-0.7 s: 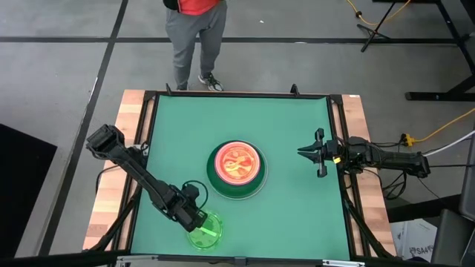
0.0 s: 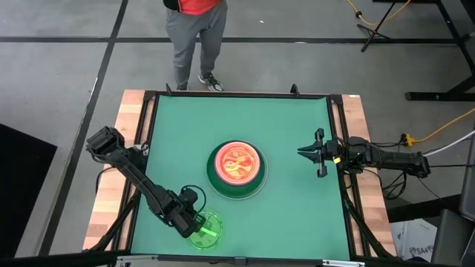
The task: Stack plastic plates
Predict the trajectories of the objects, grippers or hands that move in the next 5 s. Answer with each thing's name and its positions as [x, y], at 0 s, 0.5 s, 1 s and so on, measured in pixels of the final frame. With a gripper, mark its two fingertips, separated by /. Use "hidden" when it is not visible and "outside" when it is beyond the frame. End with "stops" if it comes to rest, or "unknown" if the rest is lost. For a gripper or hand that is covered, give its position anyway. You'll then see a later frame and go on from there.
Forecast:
translucent light green plastic plate: [204, 230] [204, 230] [205, 231] [205, 231] [208, 232] [219, 225] [229, 207] [238, 187] [239, 173] [235, 164] [235, 161]
robot's left gripper: [189, 214]/[192, 217] [190, 216]/[193, 218] [191, 217]/[194, 220] [192, 218]/[194, 220] [193, 221]/[193, 221] [203, 217]/[203, 217] [216, 197]/[216, 197] [227, 180]/[227, 180] [230, 156]/[230, 156] [224, 151]/[224, 151] [221, 150]/[221, 150]

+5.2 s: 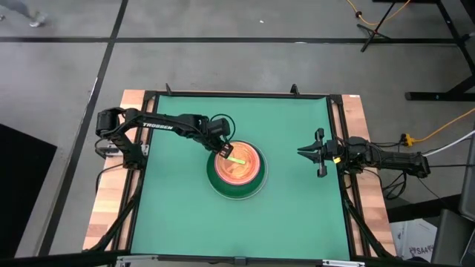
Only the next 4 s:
robot's left gripper: [221, 150]/[221, 150] [220, 148]/[223, 149] [216, 140]/[217, 140] [196, 127]/[196, 127] [189, 135]/[189, 135] [189, 149]/[189, 149] [186, 146]/[186, 146] stops

